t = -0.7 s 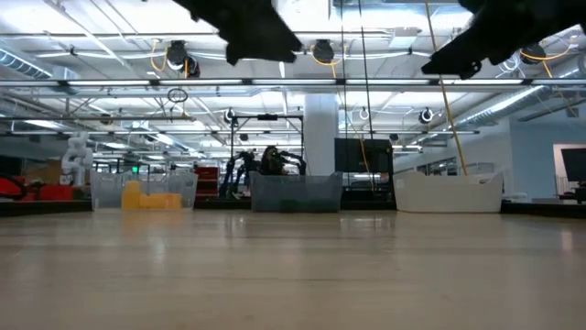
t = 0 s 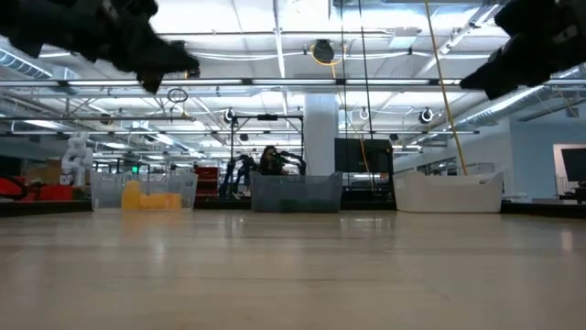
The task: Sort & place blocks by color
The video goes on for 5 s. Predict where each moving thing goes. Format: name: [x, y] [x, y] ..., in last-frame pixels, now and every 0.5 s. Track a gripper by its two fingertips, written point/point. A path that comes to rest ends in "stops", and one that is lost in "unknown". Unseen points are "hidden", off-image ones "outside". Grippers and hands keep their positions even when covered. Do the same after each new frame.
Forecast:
robot's left gripper: [201, 58]/[201, 58] [170, 94]/[170, 94] [151, 96]/[151, 96] [142, 85]/[142, 85] [133, 75]/[133, 75] stops

